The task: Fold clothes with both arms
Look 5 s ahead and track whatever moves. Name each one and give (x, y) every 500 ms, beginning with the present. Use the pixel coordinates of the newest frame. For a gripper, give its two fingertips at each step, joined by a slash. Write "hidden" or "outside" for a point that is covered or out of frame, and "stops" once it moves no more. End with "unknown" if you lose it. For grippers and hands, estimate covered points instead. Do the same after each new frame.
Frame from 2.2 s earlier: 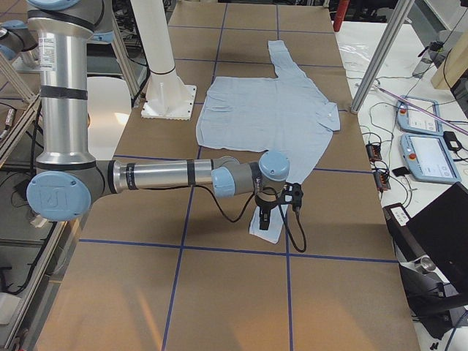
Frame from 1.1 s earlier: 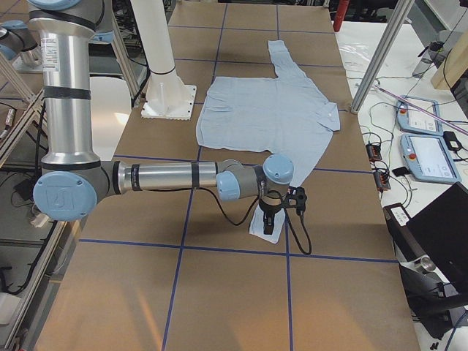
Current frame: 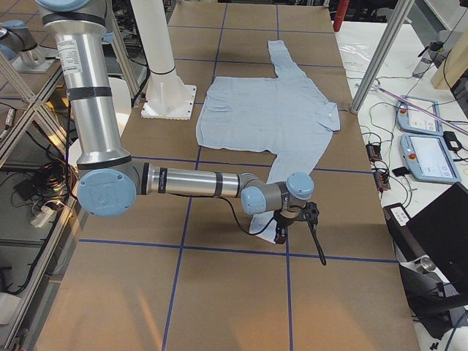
robot's right gripper: (277, 220)/(277, 240) (275, 222)/(274, 242) (274, 226)/(274, 246) (275, 227)/(274, 244) (276, 227)/(274, 244) (277, 228)/(275, 244) (276, 235)/(276, 238) (277, 232)/(277, 232) (280, 215)/(280, 215) (283, 177)/(283, 177) (294, 131)/(294, 131)

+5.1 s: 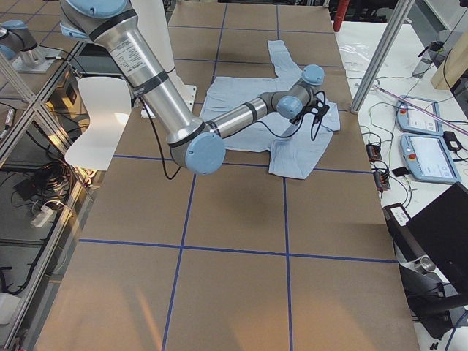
robot's left gripper: outside outside outside outside/(270, 1) (272, 5)/(269, 10) (273, 21)/(272, 25) (269, 35)/(269, 40) (270, 38)/(269, 43) (269, 40)/(269, 44) stops
robot's right gripper: (296, 125)/(296, 125) (303, 91)/(303, 91) (299, 84)/(299, 84) (298, 79)/(291, 85) (300, 70)/(288, 80) (299, 72)/(287, 84) (300, 79)/(288, 91) stops

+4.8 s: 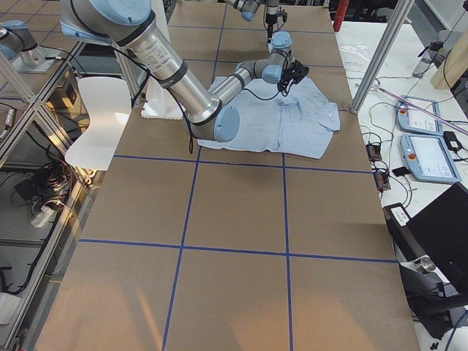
robot's left gripper: (269, 42)/(269, 44) (272, 43)/(272, 43) (285, 46)/(285, 46) (286, 68)/(286, 68) (285, 82)/(285, 82) (282, 94)/(283, 94) (276, 91)/(281, 92) (272, 84)/(275, 85) (274, 83)/(277, 84) (274, 81)/(277, 82) (272, 79)/(275, 80)
robot's right gripper: (298, 81)/(286, 93) (299, 82)/(288, 94) (302, 97)/(291, 110) (307, 120)/(297, 134) (306, 129)/(298, 143) (305, 131)/(297, 145) (295, 136)/(287, 150) (257, 135)/(247, 148) (226, 135)/(214, 146) (210, 138)/(199, 148) (207, 142)/(197, 150)

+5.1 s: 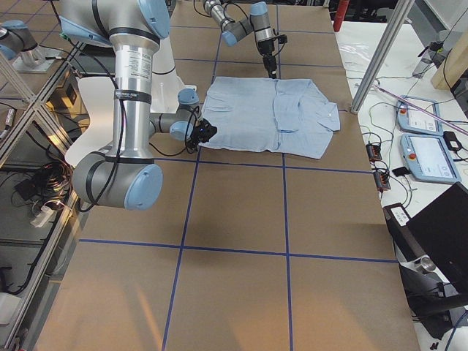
robot's left gripper: (272, 78)/(275, 80) (271, 77)/(274, 78) (269, 75)/(272, 76) (243, 70)/(245, 72) (219, 74)/(221, 78) (212, 76)/(214, 80) (214, 78)/(216, 81) (216, 78)/(218, 81) (217, 80)/(218, 81) (218, 72)/(218, 72) (213, 60)/(213, 60)
robot's right gripper: (207, 142)/(197, 151) (205, 144)/(199, 150) (203, 145)/(203, 145) (202, 145)/(202, 145) (201, 147)/(201, 147) (202, 148)/(202, 148) (203, 148)/(203, 148) (203, 148)/(203, 148) (203, 149)/(203, 149) (202, 145)/(202, 145) (200, 134)/(200, 134)

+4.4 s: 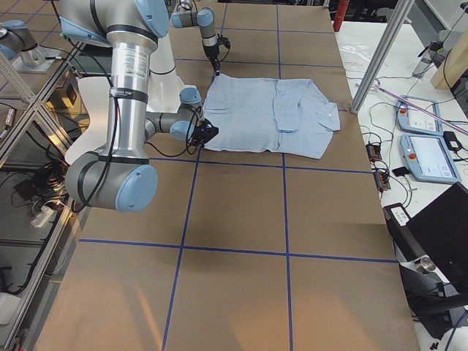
light blue shirt: (267, 116) (270, 115) (273, 114) (278, 114) (285, 116) (289, 116) (290, 117) stops
robot's left gripper: (218, 75)/(218, 75) (214, 62)/(214, 62) (229, 55)/(229, 55) (258, 52)/(258, 52) (274, 58)/(274, 58) (288, 65)/(288, 65) (295, 73)/(295, 73) (300, 77)/(300, 77) (304, 76)/(304, 76) stops
robot's right gripper: (203, 147)/(203, 147) (199, 136)/(199, 137) (214, 129)/(214, 129) (241, 128)/(241, 128) (272, 132)/(272, 132) (297, 137)/(297, 137) (309, 146)/(309, 146) (312, 151)/(311, 151) stops

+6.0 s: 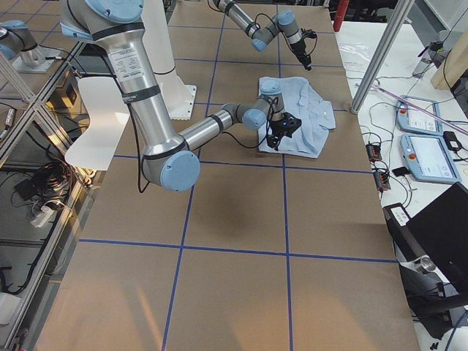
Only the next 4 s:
light blue shirt: (293, 118) (293, 118) (293, 117) (293, 117) (281, 119) (252, 125) (231, 130) stops
robot's left gripper: (307, 69)/(310, 71) (307, 69)/(309, 70) (307, 68)/(309, 70) (305, 67)/(307, 68) (305, 66)/(307, 67) (298, 63)/(301, 64) (280, 68)/(283, 68) (254, 78)/(259, 79) (243, 86)/(248, 88)
robot's right gripper: (289, 138)/(276, 150) (269, 141)/(256, 151) (265, 145)/(255, 152) (262, 146)/(262, 146) (245, 140)/(245, 140) (193, 132)/(193, 132) (172, 131)/(166, 135) (214, 126)/(199, 134) (256, 124)/(242, 135)

